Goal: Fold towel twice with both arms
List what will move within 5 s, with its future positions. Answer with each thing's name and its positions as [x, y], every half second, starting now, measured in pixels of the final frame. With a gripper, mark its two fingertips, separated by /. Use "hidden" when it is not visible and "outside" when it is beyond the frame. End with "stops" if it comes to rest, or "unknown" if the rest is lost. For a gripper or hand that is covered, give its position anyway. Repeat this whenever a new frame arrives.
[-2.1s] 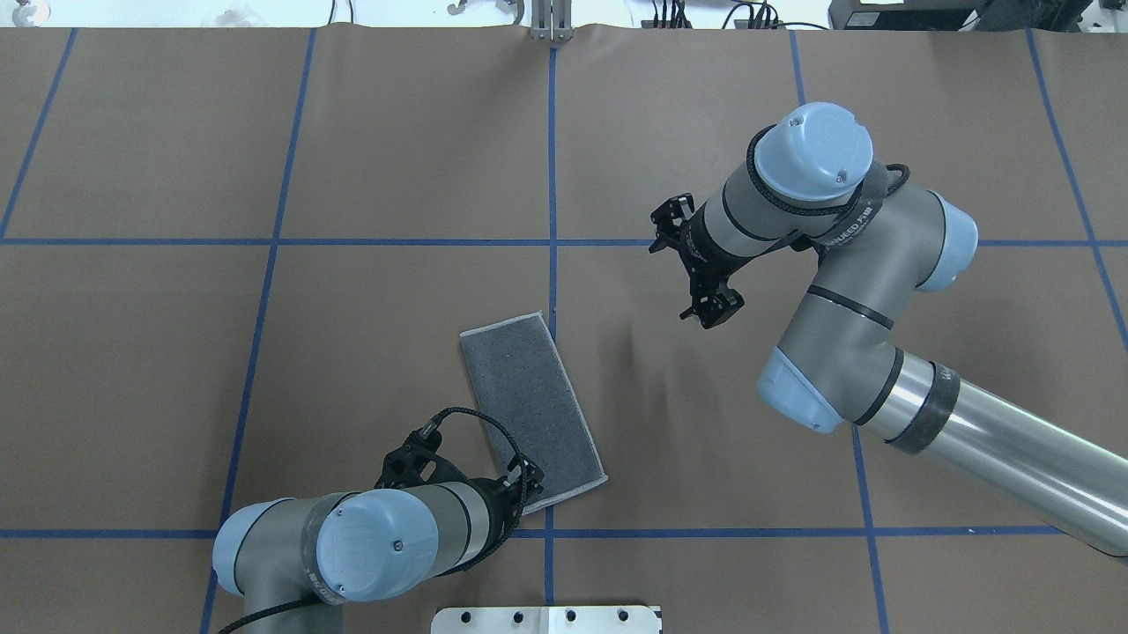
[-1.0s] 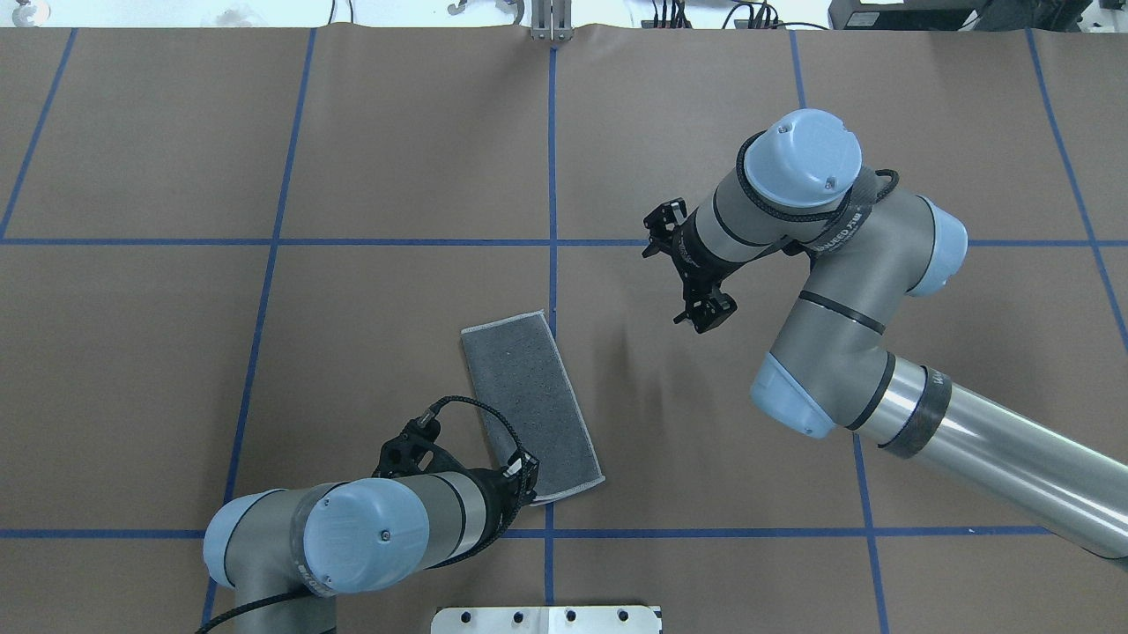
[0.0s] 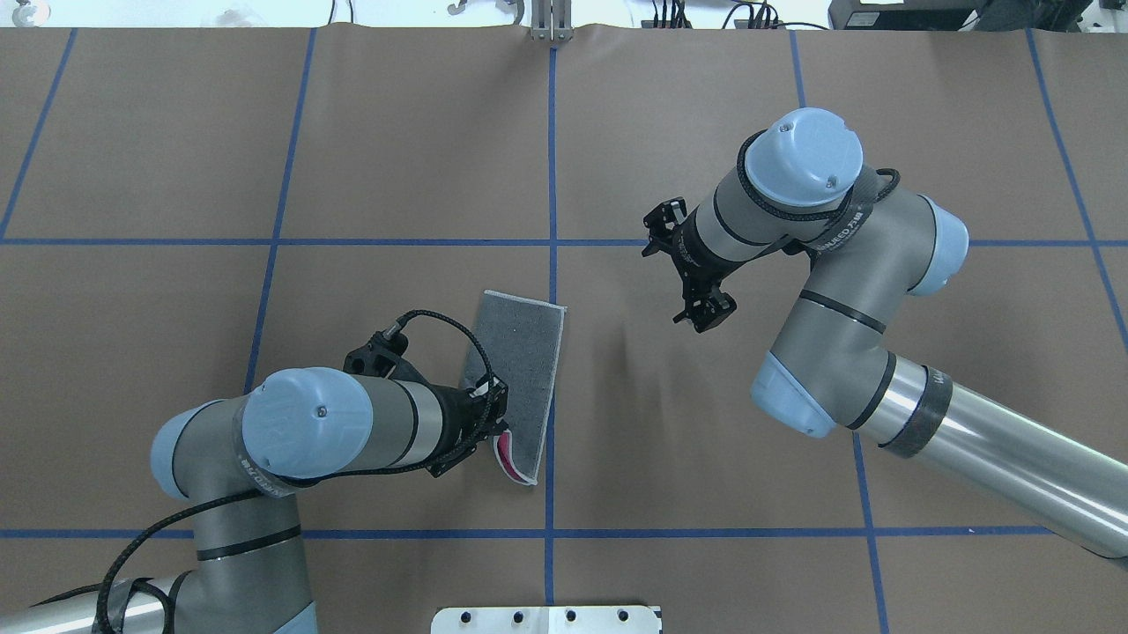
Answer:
gray towel with pink inner side: [516, 384] [521, 361] [525, 348] [521, 331] [516, 319] [512, 312] [508, 306] stops
robot's left gripper: [502, 426]/[502, 425] [524, 366]/[524, 366] [531, 311]/[531, 310] [527, 282]/[527, 282] [519, 268]/[519, 268] [511, 265]/[512, 264] [505, 253]/[506, 251] [499, 243]/[525, 193] [482, 229]/[515, 172] [426, 238]/[465, 185] [345, 240]/[387, 187]
robot's right gripper: [649, 257]/[678, 317] [674, 248]/[704, 308] [691, 250]/[722, 309] [692, 251]/[723, 309] [691, 251]/[722, 309] [690, 251]/[721, 309] [689, 250]/[720, 308] [688, 250]/[719, 309] [668, 249]/[699, 308] [613, 239]/[645, 298] [554, 213]/[585, 272]

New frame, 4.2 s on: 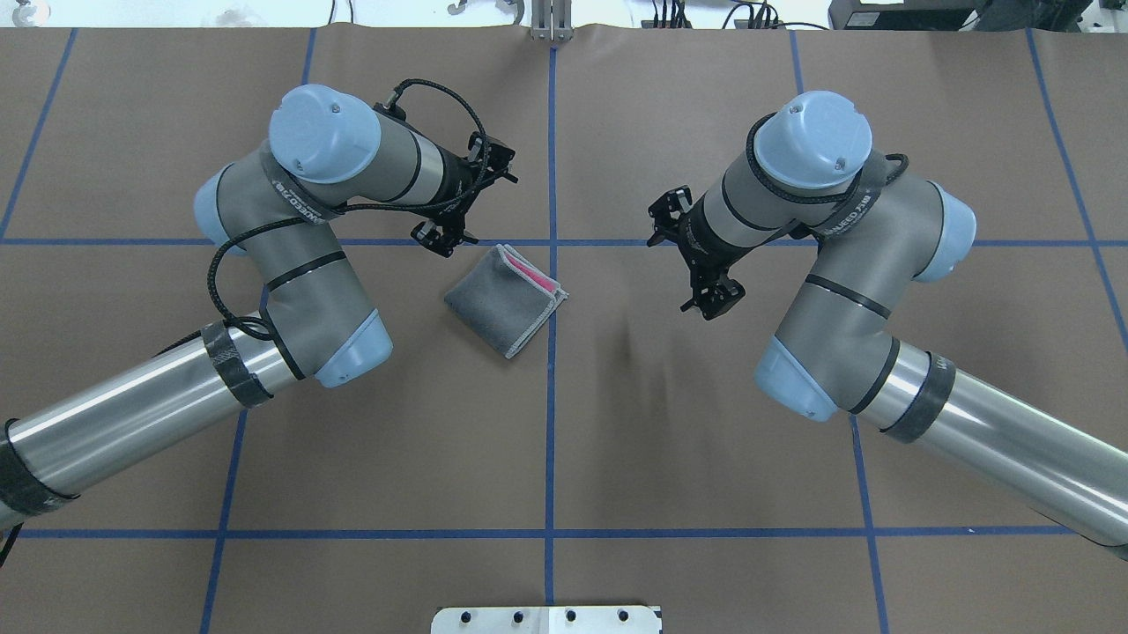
robot's left gripper: [472, 236]/[508, 181] [382, 239]/[423, 186] [335, 242]/[376, 188] stops
robot's right gripper: [652, 247]/[683, 306] [584, 227]/[616, 286] [540, 210]/[565, 270] [519, 233]/[544, 280] [521, 267]/[549, 301] [531, 274]/[560, 301] [537, 278]/[564, 301] [539, 286]/[559, 302] [547, 294]/[550, 297] stops

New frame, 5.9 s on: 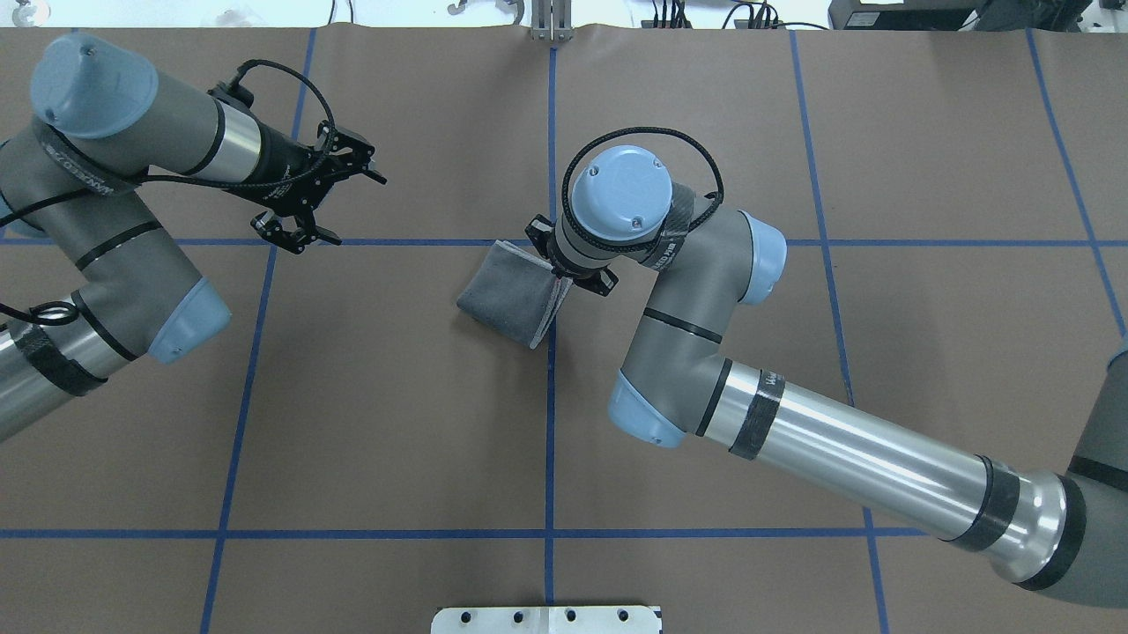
gray towel with pink inner side: [515, 292] [525, 285] [530, 281] stops
robot's left gripper: [341, 238]/[382, 183] [341, 238]/[382, 183] [341, 239]/[382, 184] [343, 239]/[384, 185] [343, 239]/[384, 185] [343, 239]/[384, 184] [351, 234]/[392, 179] [404, 225]/[444, 169] [484, 261]/[524, 209] [501, 282]/[542, 234] [495, 287]/[535, 240]
robot's right gripper: [559, 270]/[560, 271] [567, 252]/[569, 253] [573, 249]/[574, 250] [572, 247]/[573, 248] [575, 246]/[576, 247] [576, 245]/[582, 250] [570, 215]/[615, 247] [648, 183]/[699, 218] [729, 160]/[778, 200] [742, 155]/[791, 196] [742, 155]/[791, 196]

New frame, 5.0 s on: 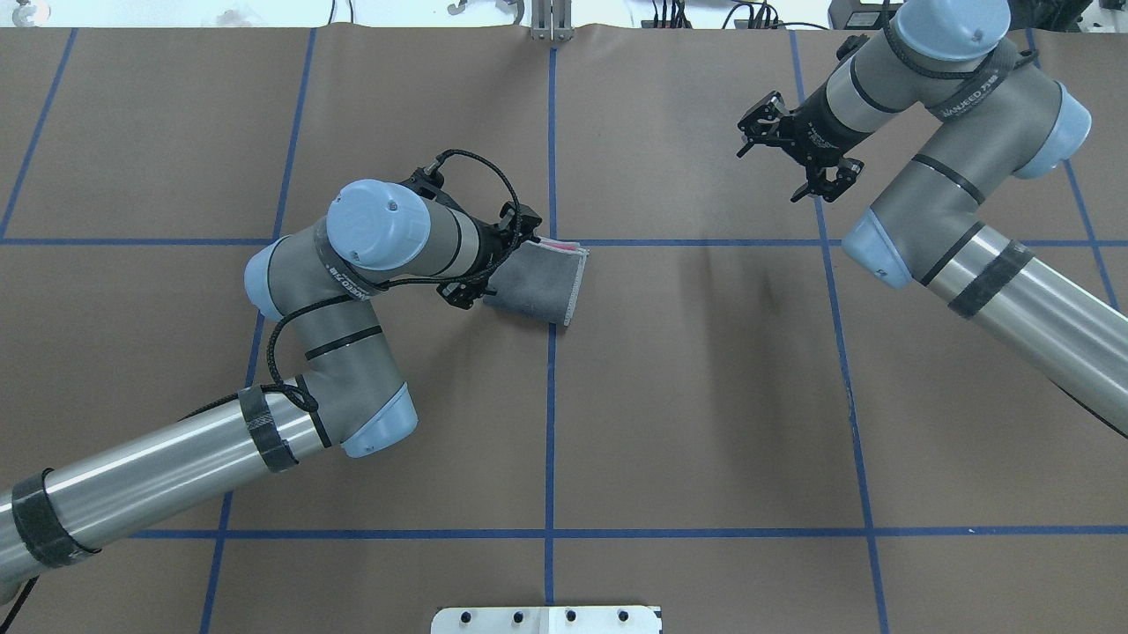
robot's left gripper: [494, 287]/[534, 240] [492, 289]/[532, 242] [491, 289]/[531, 243] [488, 291]/[528, 244] [469, 293]/[510, 247] [379, 290]/[428, 251] [228, 258]/[295, 243] [76, 228]/[151, 240] outside/[45, 223] outside outside
robot's right gripper: [742, 155]/[791, 196] [742, 155]/[791, 195] [740, 155]/[790, 195] [739, 154]/[788, 194] [741, 152]/[790, 193] [776, 142]/[827, 183] [850, 141]/[909, 171] [979, 194]/[1046, 205] [1064, 210]/outside [1110, 217]/outside [1126, 218]/outside

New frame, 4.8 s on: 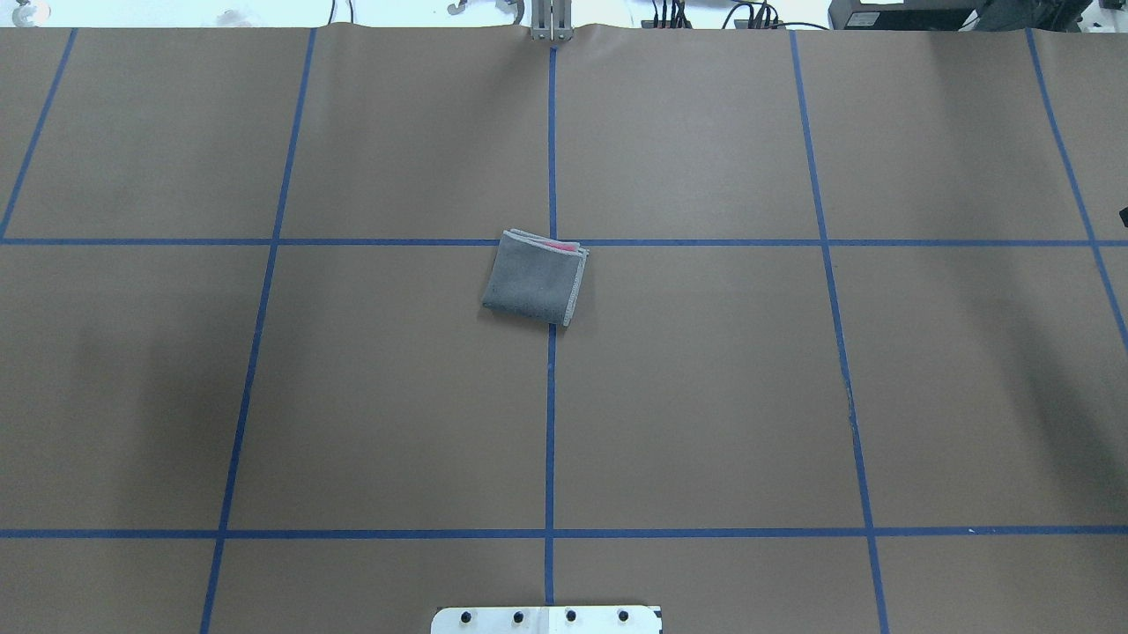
robot's right gripper: [1126, 221]/outside [1125, 217]/outside [1126, 219]/outside outside outside outside outside outside outside stops

